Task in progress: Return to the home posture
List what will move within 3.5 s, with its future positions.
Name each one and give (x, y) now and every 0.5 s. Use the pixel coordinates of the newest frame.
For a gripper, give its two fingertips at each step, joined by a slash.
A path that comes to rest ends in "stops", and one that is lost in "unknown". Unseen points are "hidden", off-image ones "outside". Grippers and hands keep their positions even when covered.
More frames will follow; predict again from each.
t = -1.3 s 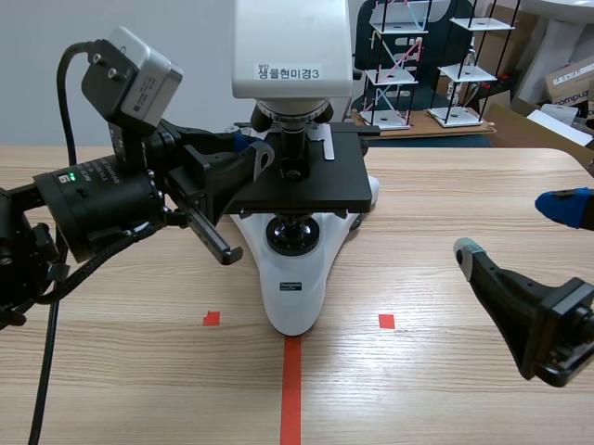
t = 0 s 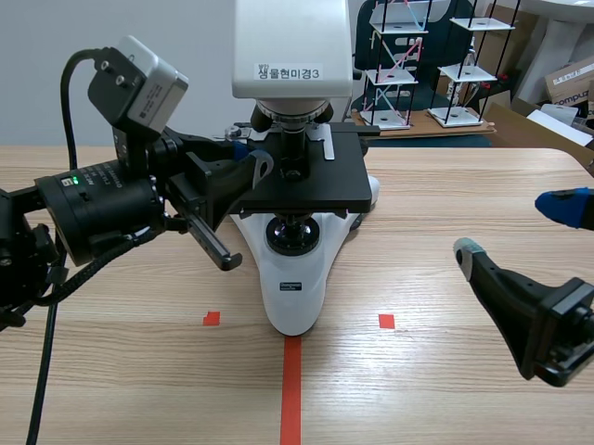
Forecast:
left gripper: (261, 153)/(269, 159) (210, 173)/(217, 180) (133, 172)/(181, 239) (119, 184)/(176, 265) (106, 196)/(172, 290) (96, 205)/(169, 310) stops

